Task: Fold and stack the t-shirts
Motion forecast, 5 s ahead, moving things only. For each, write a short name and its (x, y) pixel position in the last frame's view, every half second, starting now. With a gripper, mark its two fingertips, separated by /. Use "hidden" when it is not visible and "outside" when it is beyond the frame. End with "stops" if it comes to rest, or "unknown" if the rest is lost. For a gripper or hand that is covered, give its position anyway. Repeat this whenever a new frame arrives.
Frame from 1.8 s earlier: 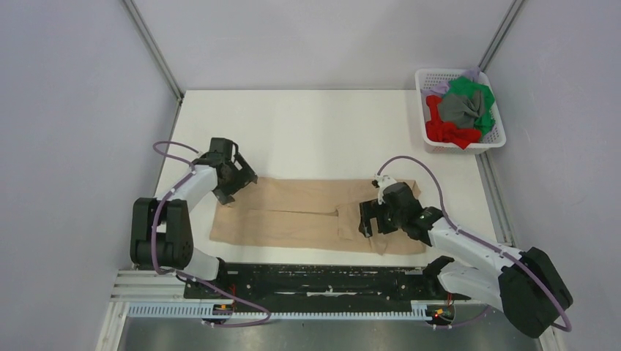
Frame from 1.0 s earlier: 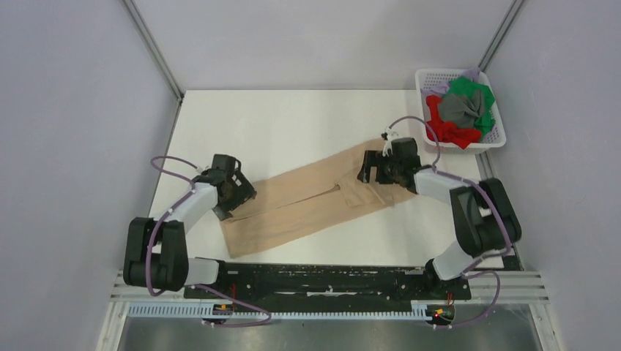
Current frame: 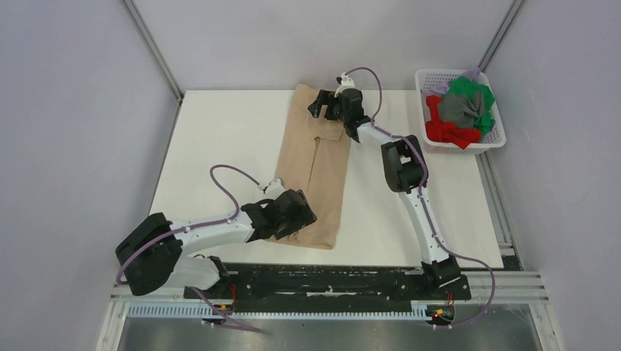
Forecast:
tan t-shirt: (314, 169) (319, 169) (319, 169) (319, 169) (319, 169) (319, 169) (319, 171) (319, 170) (319, 161) (319, 152) (319, 145)
robot's left gripper: (293, 229)/(315, 217) (317, 232)/(343, 229) (273, 213)/(297, 205) (270, 242)/(289, 236) (283, 243)/(287, 242) (287, 243)/(287, 243) (285, 246)/(285, 246) (283, 249)/(283, 249) (295, 220)/(295, 220) (296, 175)/(296, 175) (294, 151)/(294, 151)
robot's right gripper: (309, 108)/(327, 108) (305, 104)/(326, 101) (337, 130)/(362, 124) (352, 196)/(375, 191) (351, 226)/(369, 221) (349, 236)/(360, 234) (349, 244)/(352, 244) (349, 250)/(350, 250) (342, 220)/(343, 219) (349, 180)/(349, 180) (345, 155)/(346, 155)

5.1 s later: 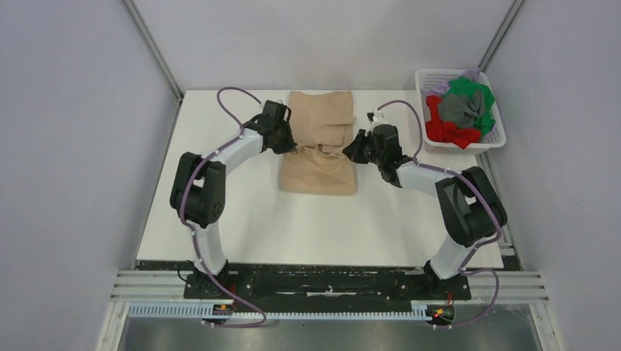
tan t-shirt: (319, 143) (319, 142) (319, 142) (319, 142) (319, 142) (319, 142) (319, 142) (319, 142) (319, 142) (317, 149) (312, 163)
robot's left gripper: (295, 149)/(295, 149) (295, 142)/(298, 141) (285, 134)/(307, 127) (295, 143)/(315, 136) (298, 135)/(318, 127) (282, 115)/(305, 107) (265, 196)/(287, 185) (277, 189)/(291, 181) (290, 183)/(290, 183) (284, 193)/(284, 193) (267, 204)/(267, 204)
robot's right gripper: (344, 150)/(345, 150) (346, 145)/(347, 145) (341, 135)/(361, 138) (331, 148)/(350, 148) (323, 136)/(343, 136) (340, 146)/(362, 143) (345, 196)/(365, 193) (344, 194)/(357, 193) (345, 191)/(348, 190) (346, 202)/(347, 202) (338, 223)/(338, 223)

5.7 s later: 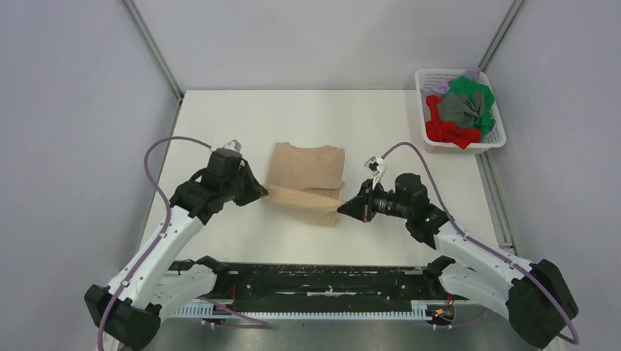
tan t-shirt: (305, 182) (304, 178) (304, 173) (304, 169) (305, 169) (305, 169) (306, 170) (312, 178) stops
robot's left gripper: (265, 191)/(265, 191) (269, 163)/(269, 163) (272, 144)/(272, 144) (279, 138)/(279, 138) (268, 135)/(289, 123) (287, 139)/(307, 128) (288, 142)/(307, 132) (281, 162)/(301, 152) (283, 152)/(304, 144) (285, 192)/(306, 183) (271, 175)/(295, 167)
robot's right gripper: (338, 209)/(338, 209) (341, 177)/(342, 177) (341, 156)/(341, 156) (341, 148)/(342, 148) (335, 141)/(351, 144) (318, 148)/(333, 147) (316, 148)/(331, 148) (322, 160)/(336, 156) (326, 167)/(342, 159) (330, 203)/(343, 198) (341, 188)/(358, 180)

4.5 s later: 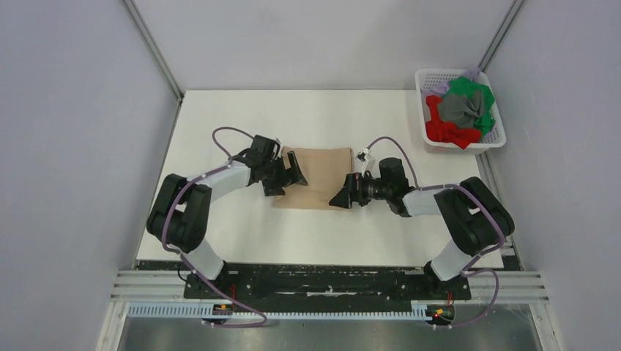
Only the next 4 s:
tan t-shirt: (313, 178) (313, 178) (313, 178) (298, 169) (267, 153) (236, 140) (211, 128) stops
robot's left gripper: (285, 192)/(306, 183) (270, 173)/(294, 164) (278, 176)/(289, 173) (270, 162)/(270, 162) (216, 129)/(216, 129) (184, 113)/(189, 114) (183, 111)/(208, 110) (253, 154)/(281, 150) (262, 180)/(287, 178)
robot's right gripper: (330, 202)/(344, 198) (343, 186)/(361, 177) (359, 183)/(382, 175) (368, 181)/(393, 172) (378, 179)/(405, 172) (384, 180)/(412, 175) (384, 182)/(412, 179) (382, 187)/(410, 185) (381, 197)/(407, 195)

